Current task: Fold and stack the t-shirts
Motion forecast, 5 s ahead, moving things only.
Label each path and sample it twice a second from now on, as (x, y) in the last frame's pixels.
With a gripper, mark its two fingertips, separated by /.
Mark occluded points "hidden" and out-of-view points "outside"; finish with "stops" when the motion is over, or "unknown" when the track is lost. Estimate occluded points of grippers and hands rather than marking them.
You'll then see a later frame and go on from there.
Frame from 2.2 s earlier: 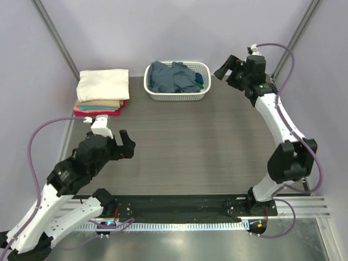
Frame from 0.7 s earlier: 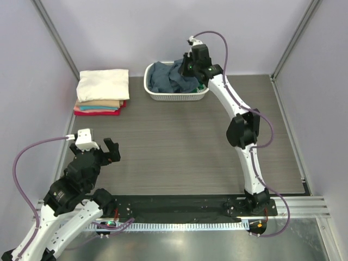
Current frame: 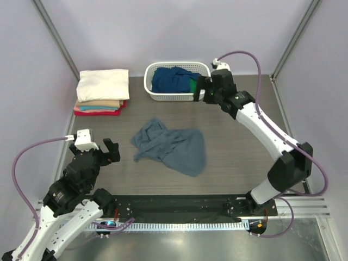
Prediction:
slate blue t-shirt: (172, 147) (175, 149) (175, 149) (175, 149) (175, 149) (175, 149) (175, 149) (175, 149) (175, 149) (177, 145) (178, 141)
white laundry basket: (177, 81) (177, 81) (180, 84) (221, 83) (249, 82) stops
navy blue t-shirt: (173, 80) (173, 80) (171, 87) (211, 83) (242, 79) (246, 79) stops
green t-shirt: (178, 83) (178, 83) (175, 87) (214, 85) (244, 82) stops
robot's left gripper: (96, 146)/(117, 143) (96, 146)/(117, 143) (95, 146)/(117, 142) (95, 146)/(117, 142) (96, 146)/(117, 142) (111, 141)/(131, 139) (128, 161)/(141, 157) (140, 157)/(142, 156) (137, 151)/(137, 151) (131, 140)/(131, 140) (127, 136)/(127, 136)
robot's right gripper: (195, 94)/(214, 95) (197, 88)/(213, 92) (208, 88)/(210, 89) (246, 95)/(248, 96) (283, 66)/(296, 76) (217, 86)/(234, 92) (207, 140)/(222, 143) (175, 165)/(191, 160) (167, 165)/(176, 160) (196, 139)/(197, 138) (223, 138)/(243, 142)

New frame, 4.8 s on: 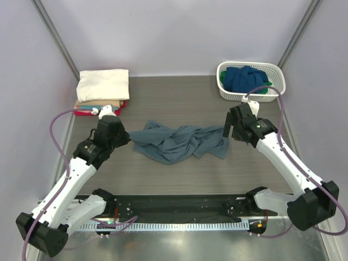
slate blue t-shirt: (178, 141) (178, 141) (178, 141) (177, 141) (177, 141) (191, 124) (184, 130) (188, 126) (188, 130) stops
robot's left gripper: (127, 134)/(127, 134) (126, 136)/(126, 136) (124, 136)/(124, 136) (123, 137)/(123, 137) (122, 136)/(122, 136) (113, 120)/(113, 120) (108, 108)/(108, 108) (140, 71)/(150, 68) (134, 138)/(142, 136) (145, 149)/(152, 146) (153, 141)/(154, 140)
robot's right gripper: (228, 133)/(249, 137) (219, 133)/(236, 137) (200, 149)/(214, 151) (195, 154)/(207, 155) (201, 143)/(201, 143) (244, 82)/(244, 82) (258, 94)/(258, 94) (247, 102)/(247, 102) (240, 110)/(240, 110) (237, 113)/(237, 113) (236, 114)/(236, 114)

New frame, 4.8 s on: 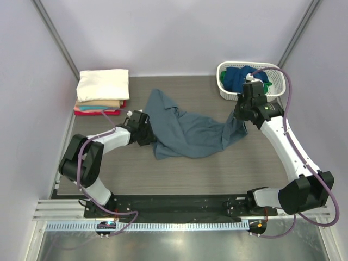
slate blue t-shirt: (188, 130) (187, 130) (205, 128) (223, 131) (225, 136) (223, 137) (176, 140) (161, 141) (162, 141) (162, 141) (155, 139)
robot's left gripper: (150, 143)/(156, 141) (149, 141)/(149, 141) (116, 106)/(116, 106) (139, 161)/(149, 157) (175, 142)/(187, 140) (191, 140)/(191, 140) (130, 113)/(135, 111) (133, 135)/(141, 131) (131, 140)/(140, 137) (123, 143)/(132, 140) (117, 145)/(127, 142)
robot's right gripper: (237, 114)/(237, 114) (236, 114)/(236, 114) (256, 92)/(256, 92) (258, 92)/(258, 92) (259, 109)/(259, 109) (252, 109)/(252, 109) (213, 130)/(227, 131) (208, 146)/(223, 151) (195, 120)/(208, 124) (193, 128)/(193, 128) (191, 112)/(191, 112)

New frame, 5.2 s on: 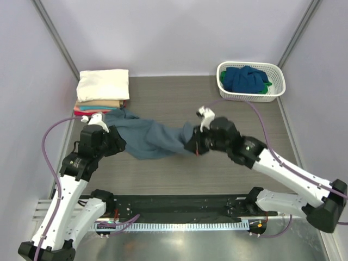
slate blue t-shirt: (151, 137) (154, 142) (154, 142) (154, 142) (154, 142) (154, 142) (154, 142) (155, 142) (159, 141) (165, 132) (174, 151)
robot's left gripper: (115, 145)/(125, 142) (115, 147)/(125, 143) (114, 146)/(125, 142) (114, 146)/(124, 143) (114, 146)/(124, 142) (114, 146)/(124, 142) (121, 139)/(133, 133) (125, 125)/(134, 118) (129, 121)/(129, 121) (114, 161)/(119, 155) (115, 155)/(125, 146)
robot's right gripper: (185, 145)/(185, 145) (193, 149)/(209, 149) (182, 136)/(193, 135) (192, 139)/(192, 139) (196, 142)/(210, 143) (182, 138)/(188, 138) (195, 136)/(195, 136) (203, 138)/(203, 138) (218, 130)/(218, 130) (246, 122)/(246, 122) (242, 123)/(242, 123)

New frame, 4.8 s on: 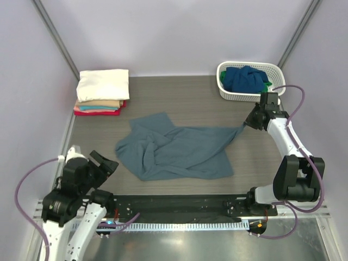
slate blue t-shirt: (174, 151) (174, 151) (173, 151) (173, 151) (168, 131) (166, 122) (171, 150) (176, 152) (174, 159) (174, 158) (176, 152)
robot's left gripper: (107, 173)/(117, 162) (127, 122)/(138, 117) (128, 123)/(137, 120) (135, 119)/(135, 119) (115, 70)/(115, 70) (42, 87)/(42, 87) (32, 54)/(32, 54) (128, 51)/(134, 49) (132, 83)/(145, 80) (135, 123)/(147, 120) (140, 110)/(152, 107)
robot's right gripper: (247, 123)/(247, 123) (235, 123)/(235, 123) (229, 123)/(229, 123) (228, 126)/(228, 126) (235, 98)/(235, 98) (294, 87)/(294, 87) (315, 79)/(315, 79) (245, 90)/(261, 97) (234, 94)/(251, 103) (210, 122)/(225, 128) (215, 103)/(229, 109)

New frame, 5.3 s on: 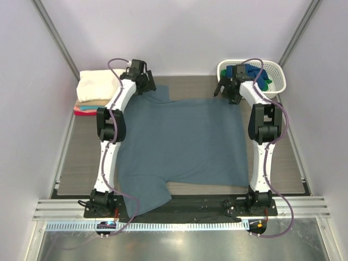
slate blue t-shirt: (177, 145) (177, 145) (178, 143) (178, 134) (178, 130) (178, 130) (178, 130) (179, 130) (178, 132) (177, 134) (179, 129)
robot's left gripper: (144, 93)/(155, 89) (132, 112)/(146, 107) (129, 153)/(143, 149) (134, 127)/(146, 123) (129, 152)/(141, 147) (131, 186)/(143, 180) (144, 179)/(144, 179) (144, 177)/(144, 177) (135, 167)/(135, 167) (129, 167)/(129, 167) (133, 129)/(133, 129)
robot's right gripper: (215, 96)/(229, 103) (212, 104)/(228, 110) (215, 138)/(232, 143) (221, 115)/(236, 122) (226, 119)/(242, 128) (228, 140)/(242, 150) (239, 151)/(249, 165) (241, 155)/(241, 155) (247, 148)/(247, 148) (246, 153)/(246, 153) (245, 141)/(245, 142)

